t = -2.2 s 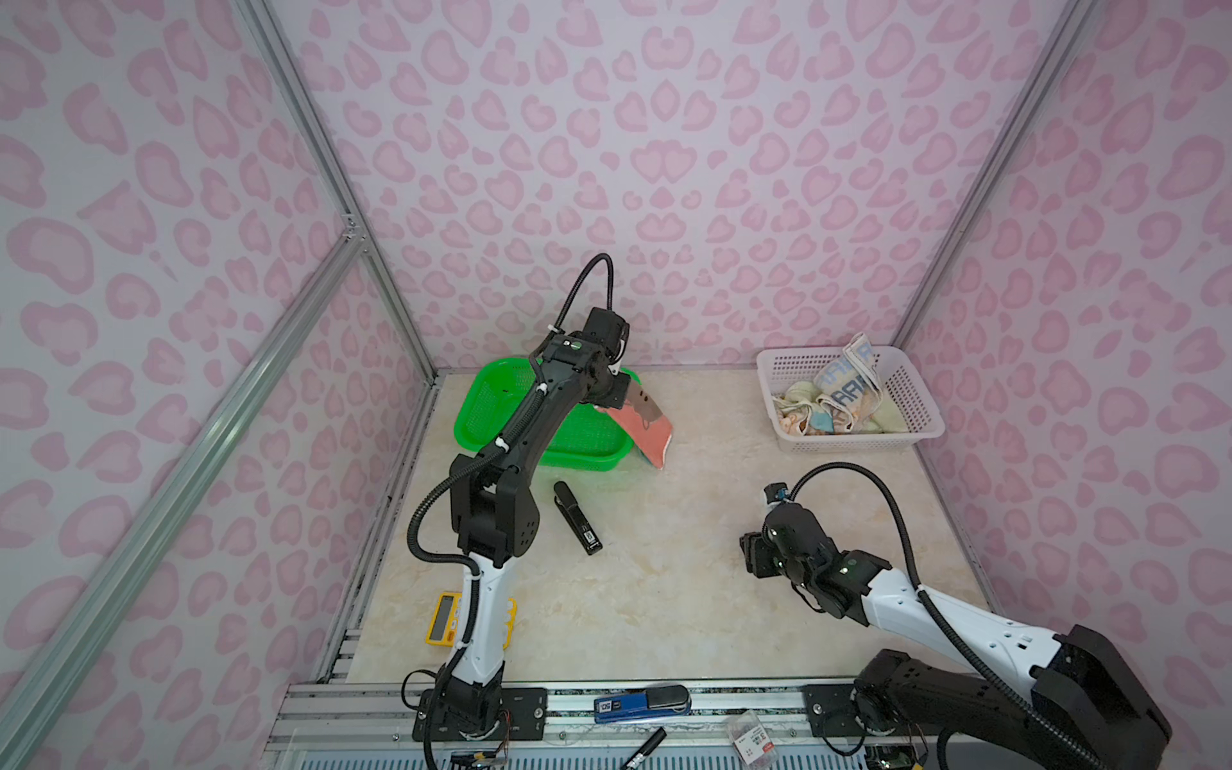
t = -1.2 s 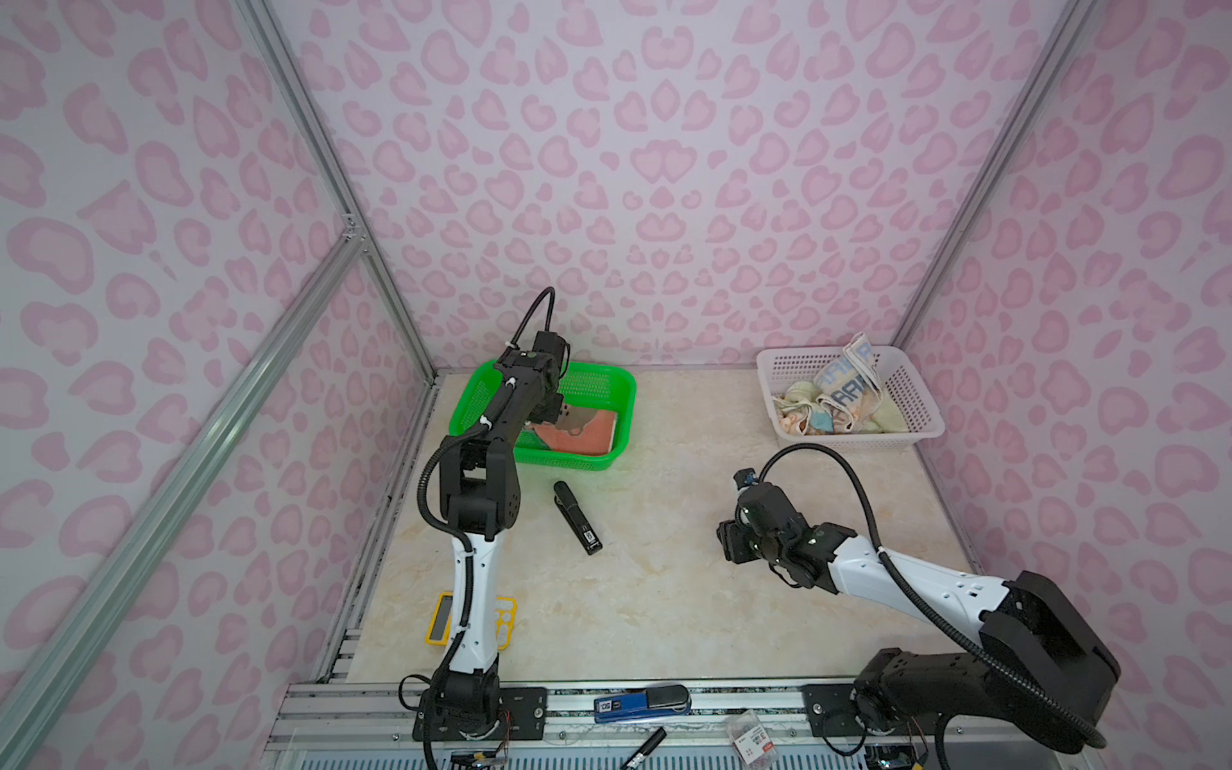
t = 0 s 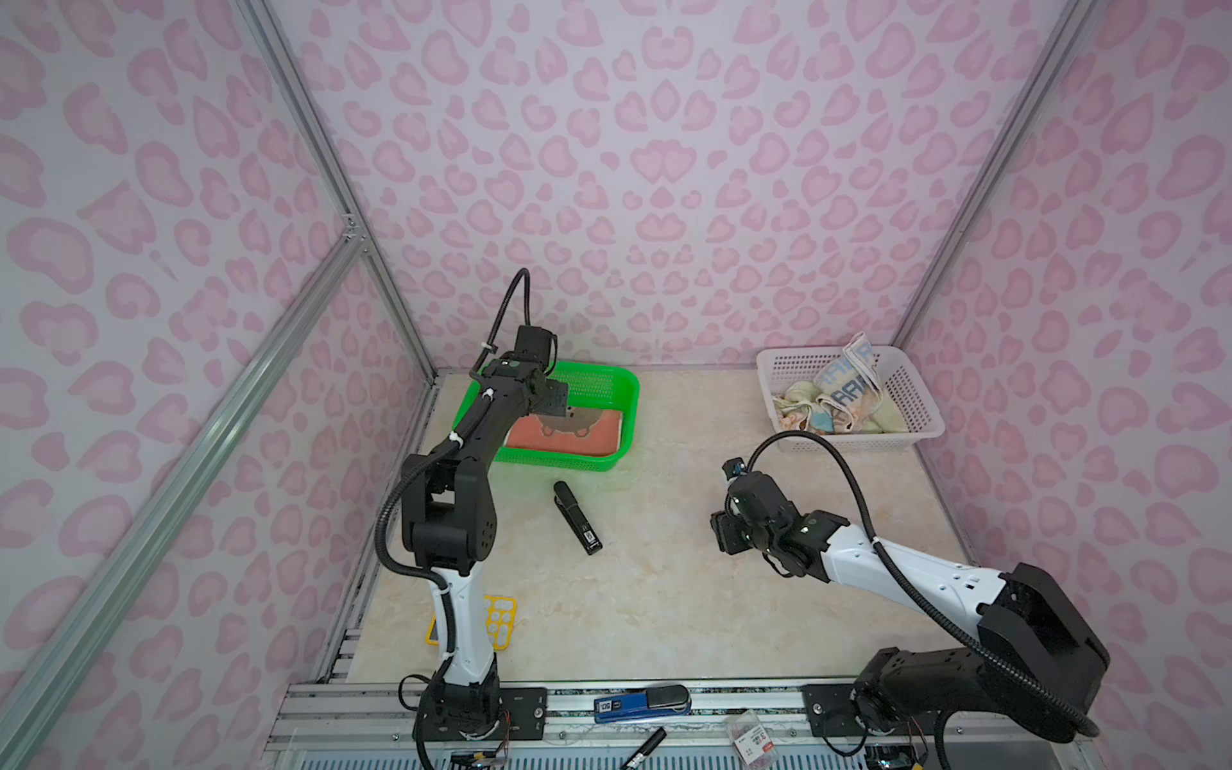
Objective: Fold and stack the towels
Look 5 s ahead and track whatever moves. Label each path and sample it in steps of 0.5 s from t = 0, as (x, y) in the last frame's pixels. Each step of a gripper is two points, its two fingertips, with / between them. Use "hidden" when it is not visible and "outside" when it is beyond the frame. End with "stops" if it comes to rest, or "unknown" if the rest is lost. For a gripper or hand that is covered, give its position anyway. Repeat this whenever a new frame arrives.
orange bunny-print towel: (808, 406) (808, 406) (808, 406) (808, 406) (808, 407) (811, 402) (795, 401) (737, 420) (726, 510) (732, 504) (739, 499)
robot's left gripper: (511, 398)/(555, 403) (536, 396)/(582, 400) (622, 441)/(665, 452) (671, 473)/(712, 485) (669, 482)/(711, 497) (657, 484)/(700, 501) (647, 482)/(690, 498) (635, 480)/(680, 497) (622, 480)/(666, 501) (639, 484)/(682, 505) (684, 500)/(723, 530)
robot's right gripper: (712, 523)/(741, 514) (730, 489)/(761, 483) (784, 418)/(817, 419) (807, 402)/(832, 407) (799, 423)/(799, 423) (831, 361)/(831, 361) (855, 311)/(855, 311) (788, 327)/(788, 327) (764, 458)/(764, 458) (777, 487)/(793, 486) (754, 457)/(774, 454)

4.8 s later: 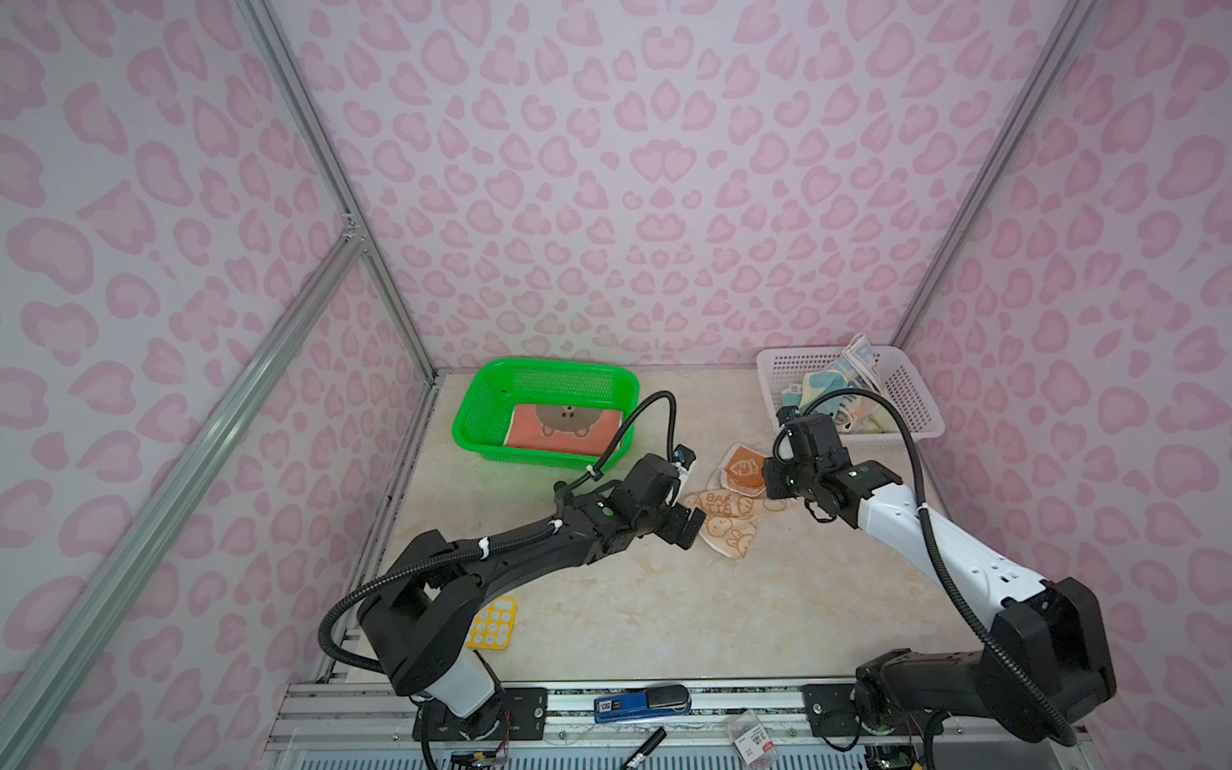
orange bunny-print towel: (735, 501) (744, 496) (753, 493) (755, 490) (749, 489) (730, 497) (716, 491) (701, 486) (691, 475) (688, 462) (687, 463)
robot's left gripper: (663, 493)/(704, 520) (705, 508)/(742, 543) (719, 529)/(745, 554) (725, 539)/(727, 540) (720, 514)/(722, 515) (694, 502)/(695, 503) (674, 507)/(676, 507) (677, 496)/(678, 496) (689, 456)/(691, 456) stops
robot's right gripper: (763, 472)/(783, 470) (775, 438)/(798, 436) (809, 458)/(835, 458) (805, 467)/(831, 468) (794, 471)/(819, 471) (759, 475)/(780, 468) (720, 493)/(737, 483) (720, 507)/(741, 500) (714, 503)/(730, 498) (691, 503)/(703, 497) (684, 482)/(685, 482)

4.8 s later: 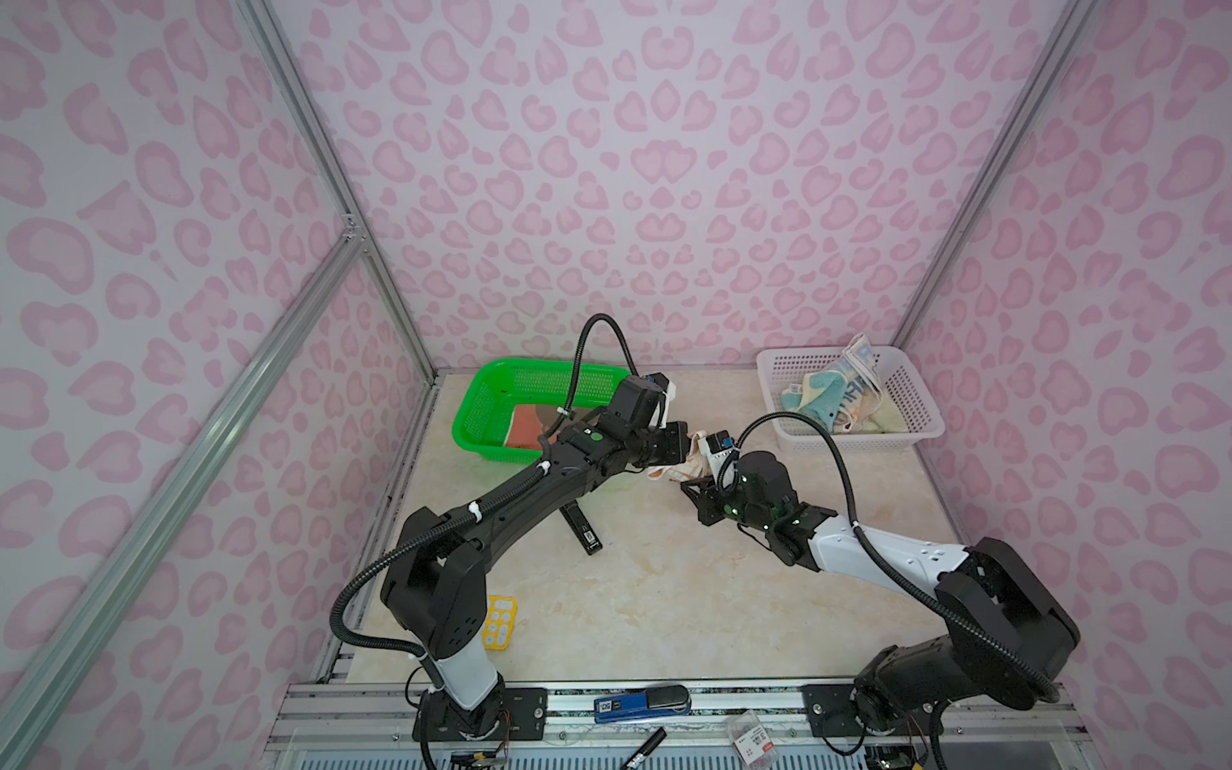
orange bunny-print towel: (685, 462) (690, 465) (705, 499) (716, 533) (706, 544) (708, 530) (716, 529) (715, 526) (711, 528) stops
robot's left gripper: (692, 446)/(693, 445) (677, 451)/(679, 451) (641, 456)/(680, 468) (614, 460)/(654, 475) (592, 470)/(636, 483) (637, 520)/(673, 545) (649, 557)/(672, 585) (655, 564)/(660, 570) (648, 554)/(650, 555) (641, 550)/(643, 551) (637, 547)/(638, 548)
robot's right gripper: (682, 485)/(685, 484) (715, 474)/(716, 474) (767, 447)/(768, 447) (689, 506)/(690, 506) (655, 519)/(668, 504) (712, 481)/(728, 468) (735, 477)/(752, 465) (741, 472)/(759, 461) (749, 481)/(763, 465) (743, 534)/(746, 513) (734, 537)/(735, 522)

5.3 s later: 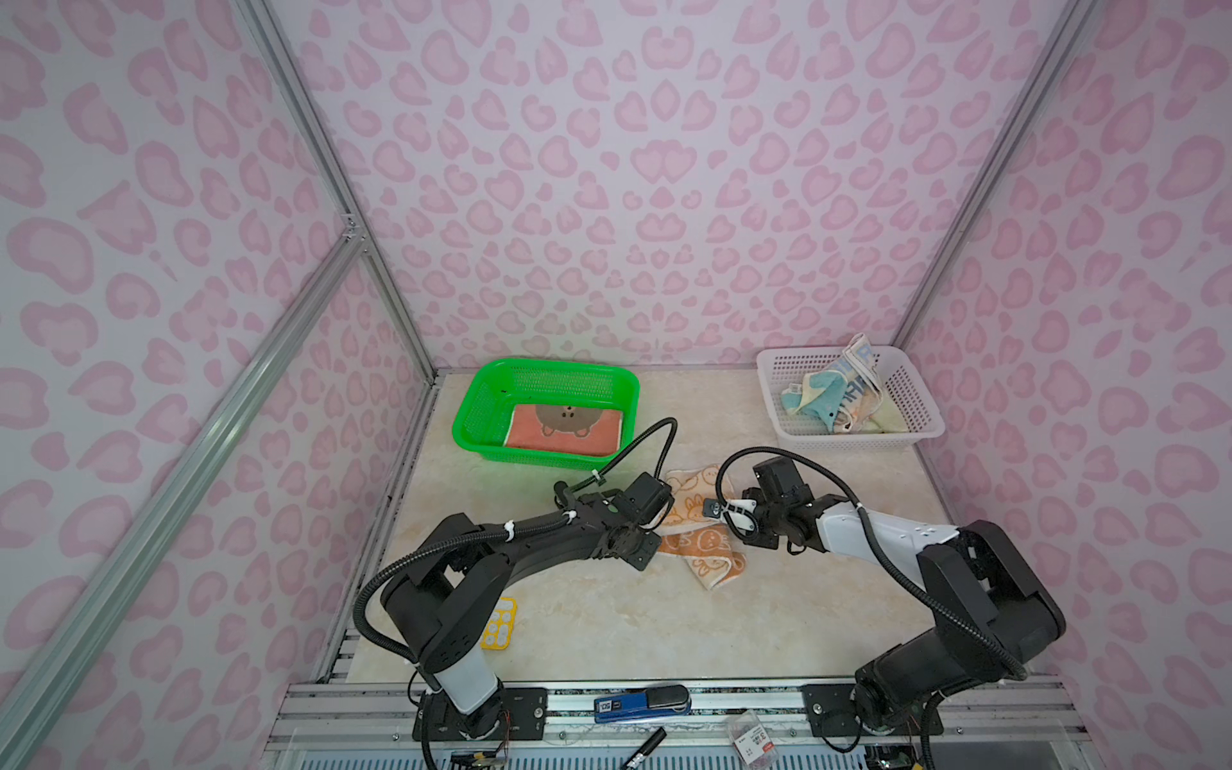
orange bunny-print towel: (699, 527) (701, 510) (703, 462) (706, 464) (721, 495) (710, 484) (697, 475) (695, 493) (693, 506) (693, 515) (692, 519)
robot's left gripper: (637, 544)/(638, 545) (652, 455)/(654, 455) (648, 401)/(650, 402) (657, 413)/(659, 414) (648, 395)/(650, 396) (659, 368)/(661, 368) (654, 384)/(655, 384) (650, 427)/(652, 427) (645, 451)/(646, 452) (635, 485)/(637, 486) (627, 510)/(633, 513)
robot's right gripper: (736, 519)/(736, 518) (740, 434)/(741, 433) (781, 393)/(781, 393) (819, 390)/(820, 390) (817, 398)/(817, 398) (792, 387)/(792, 387) (764, 405)/(764, 405) (761, 446)/(762, 445) (755, 495)/(755, 494) (744, 530)/(744, 530) (726, 563)/(726, 563)

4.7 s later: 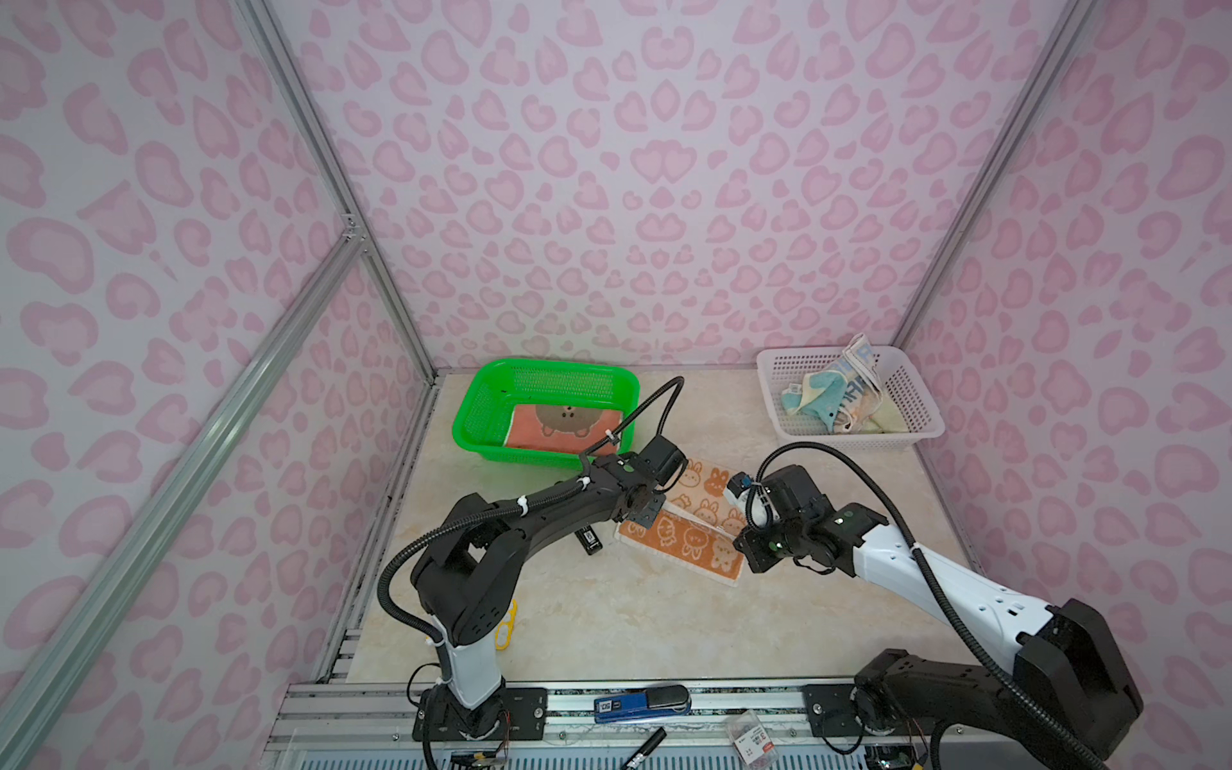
robot's left gripper: (631, 500)/(633, 501) (622, 518)/(632, 524) (600, 514)/(640, 536) (602, 492)/(648, 512) (616, 479)/(661, 496) (613, 472)/(657, 488) (614, 473)/(658, 490) (636, 450)/(678, 470) (660, 448)/(692, 463) (683, 451)/(710, 463) (690, 456)/(704, 462)
robot's right gripper: (735, 546)/(736, 545) (721, 574)/(722, 574) (711, 584)/(723, 575) (737, 525)/(759, 519) (735, 489)/(760, 483) (753, 488)/(777, 486) (748, 489)/(765, 489) (763, 504)/(763, 504) (778, 531)/(778, 531) stops

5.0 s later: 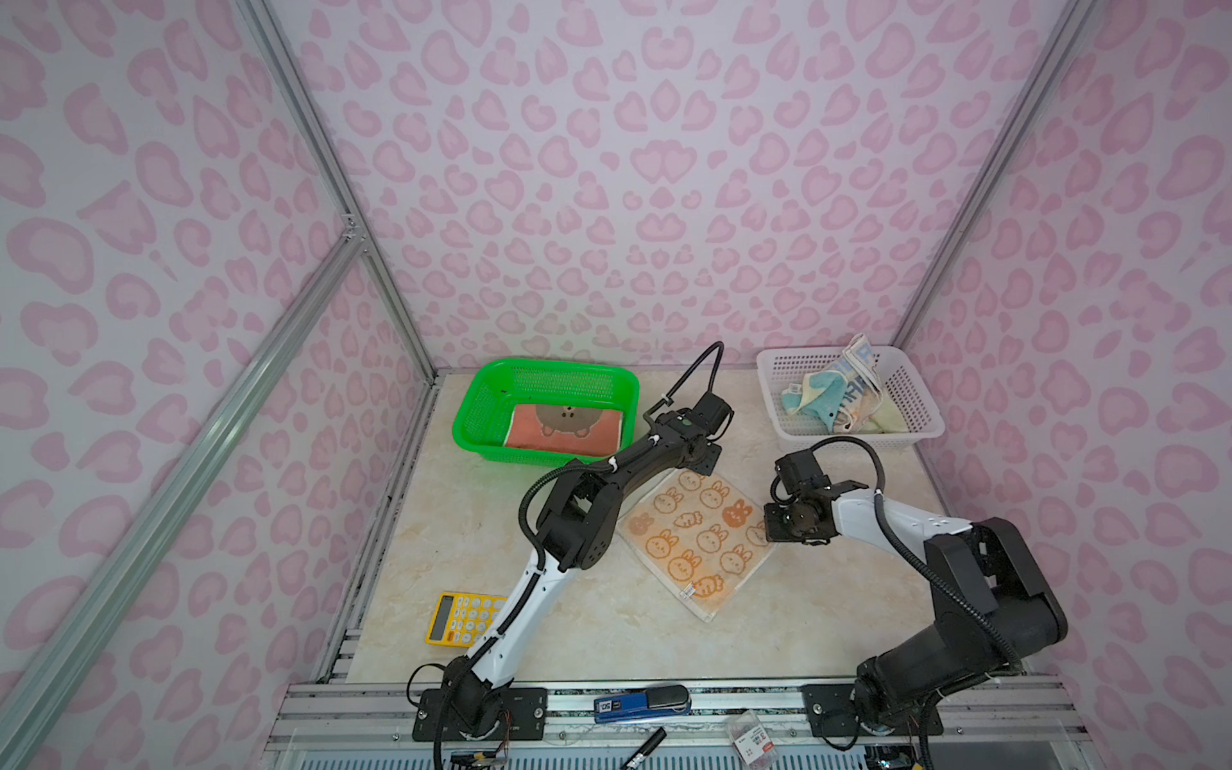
orange bunny-print towel: (697, 535) (697, 535) (703, 531) (701, 524) (700, 526) (691, 528) (680, 520) (683, 519) (683, 520) (674, 525) (667, 527)
robot's left gripper: (690, 456)/(704, 462) (694, 457)/(696, 458) (695, 454)/(696, 454) (688, 443)/(689, 444) (675, 460)/(676, 461) (667, 437)/(668, 437) (656, 452)/(658, 453) (679, 431)/(680, 431) (672, 444)/(673, 444) (650, 464)/(651, 465) (631, 469)/(643, 475)
robot's right gripper: (776, 529)/(776, 529) (776, 527)/(776, 527) (782, 508)/(782, 508) (776, 494)/(776, 494) (767, 497)/(767, 497) (752, 519)/(752, 519) (747, 531)/(747, 531) (757, 521)/(757, 521) (737, 537)/(737, 537) (707, 563)/(707, 563) (683, 582)/(687, 578)

